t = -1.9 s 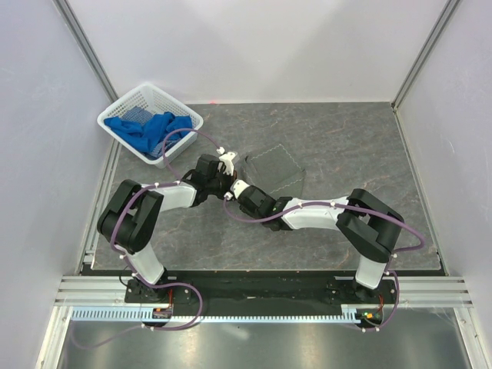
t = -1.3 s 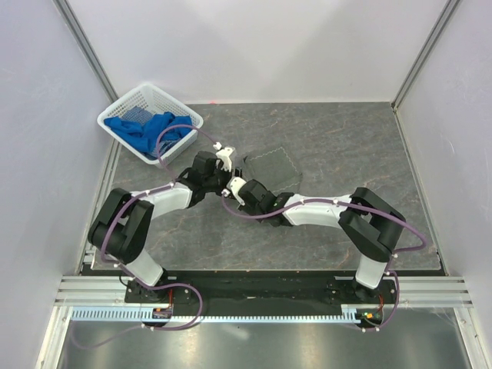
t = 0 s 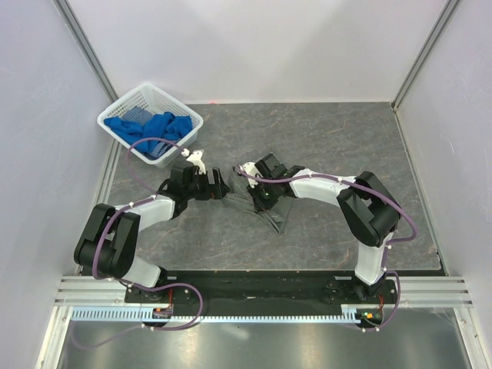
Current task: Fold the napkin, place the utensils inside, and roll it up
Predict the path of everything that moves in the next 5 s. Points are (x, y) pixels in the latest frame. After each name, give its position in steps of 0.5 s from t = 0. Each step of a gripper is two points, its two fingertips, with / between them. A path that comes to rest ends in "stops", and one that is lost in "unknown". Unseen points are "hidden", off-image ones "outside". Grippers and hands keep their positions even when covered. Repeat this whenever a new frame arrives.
dark grey napkin: (264, 193) (265, 195) (265, 200) (264, 203) (264, 204) (261, 201) (258, 196) stops
robot's left gripper: (208, 189)/(228, 189) (207, 189)/(225, 189) (217, 199)/(232, 202) (219, 203)/(231, 205) (223, 204)/(227, 204) (228, 201)/(228, 201) (228, 200)/(228, 200) (227, 200)/(227, 200) (224, 202)/(224, 202) stops
robot's right gripper: (257, 211)/(257, 211) (257, 212)/(257, 212) (254, 218)/(254, 218) (253, 223)/(253, 223) (253, 223)/(253, 223) (256, 217)/(264, 211) (263, 227)/(274, 213) (269, 231)/(272, 227) (268, 231)/(268, 231) (268, 221)/(276, 214) (257, 238)/(264, 228)

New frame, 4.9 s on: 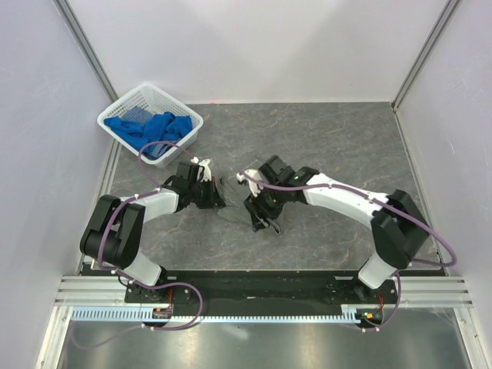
dark grey napkin: (257, 197) (256, 196) (256, 195) (255, 194) (255, 193) (256, 195) (263, 204) (267, 209) stops
robot's left gripper: (223, 204)/(223, 204) (223, 205)/(223, 205) (223, 205)/(223, 205) (223, 205)/(223, 205) (223, 205)/(223, 205) (224, 204)/(224, 204) (210, 189)/(226, 188) (217, 204)/(232, 203) (225, 202)/(236, 202) (231, 207)/(235, 207) (232, 207)/(232, 207)
robot's right gripper: (254, 229)/(261, 219) (265, 233)/(274, 224) (267, 228)/(276, 219) (243, 219)/(250, 204) (241, 225)/(246, 210) (242, 216)/(245, 209) (248, 218)/(248, 217) (250, 225)/(250, 224) (249, 226)/(250, 225) (249, 225)/(249, 225) (249, 220)/(252, 216)

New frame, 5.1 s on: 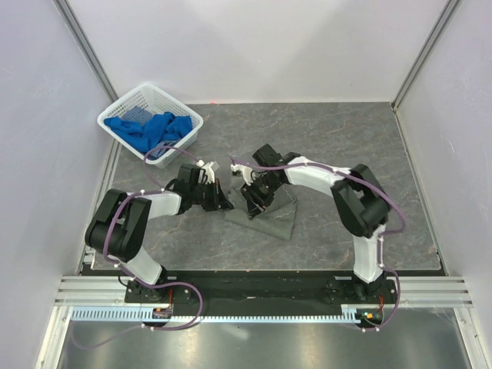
dark grey napkin: (267, 209) (267, 208) (267, 208) (267, 208) (267, 211) (270, 217) stops
robot's left gripper: (232, 207)/(232, 207) (232, 208)/(232, 208) (232, 208)/(232, 208) (232, 208)/(233, 207) (217, 201)/(232, 199) (218, 206)/(233, 205) (227, 207)/(237, 207) (234, 212)/(234, 212) stops
robot's right gripper: (249, 218)/(253, 213) (244, 231)/(248, 215) (245, 227)/(250, 211) (246, 223)/(247, 219) (245, 223)/(246, 221) (245, 229)/(246, 228) (248, 229)/(248, 229) (249, 228)/(249, 228) (250, 211)/(257, 202) (248, 232)/(254, 216) (252, 233)/(257, 219)

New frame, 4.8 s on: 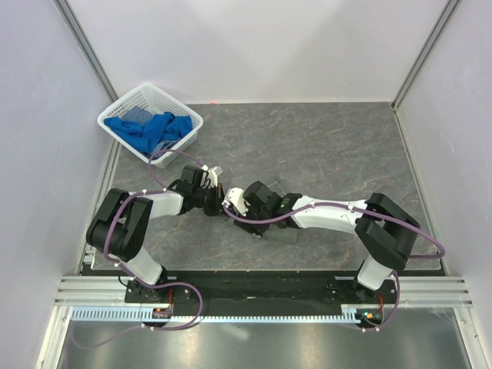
robot's left gripper: (235, 214)/(235, 214) (232, 214)/(236, 213) (220, 204)/(232, 203) (226, 208)/(234, 208) (234, 210)/(234, 210) (236, 209)/(236, 209) (236, 208)/(236, 208) (234, 208)/(237, 207) (223, 195)/(234, 195) (227, 205)/(235, 205) (234, 211)/(234, 211)
robot's right gripper: (249, 231)/(256, 216) (252, 231)/(254, 226) (252, 228)/(253, 226) (252, 228)/(253, 227) (252, 228)/(253, 227) (250, 217)/(257, 208) (248, 227)/(255, 212) (253, 226)/(258, 216) (254, 221)/(255, 219) (250, 224)/(251, 223) (250, 226)/(253, 223)

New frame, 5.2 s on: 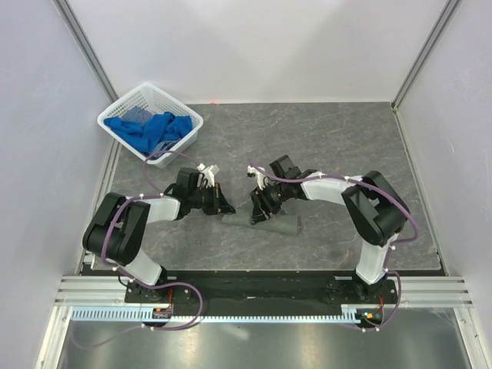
robot's left gripper: (234, 211)/(234, 211) (234, 210)/(234, 210) (235, 209)/(235, 209) (233, 206)/(237, 205) (220, 194)/(232, 193) (224, 205)/(234, 205) (232, 207)/(232, 207) (234, 207)/(234, 207) (234, 206)/(234, 206) (229, 199)/(238, 198) (219, 200)/(230, 199)
robot's right gripper: (251, 223)/(257, 217) (248, 228)/(256, 212) (250, 229)/(257, 215) (252, 221)/(256, 214) (250, 221)/(253, 217) (249, 222)/(252, 220) (249, 223)/(253, 220) (249, 214)/(258, 202) (250, 225)/(257, 211) (251, 221)/(257, 211) (248, 221)/(251, 218)

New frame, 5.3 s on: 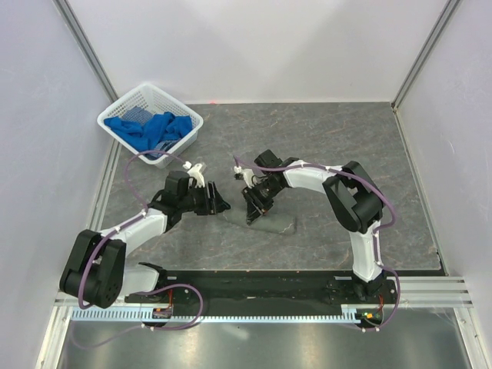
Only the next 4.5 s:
robot's left gripper: (220, 206)/(230, 206) (227, 211)/(229, 211) (230, 209)/(230, 209) (231, 209)/(231, 209) (231, 208)/(233, 208) (221, 200)/(232, 199) (224, 210)/(233, 209) (232, 212)/(232, 212) (233, 207)/(233, 207) (234, 207)/(235, 207)
robot's right gripper: (249, 223)/(251, 221) (248, 224)/(250, 223) (248, 217)/(256, 207) (247, 231)/(254, 214) (250, 224)/(255, 213) (249, 221)/(253, 216) (248, 222)/(250, 221) (246, 218)/(253, 216) (244, 222)/(252, 206) (250, 223)/(258, 208)

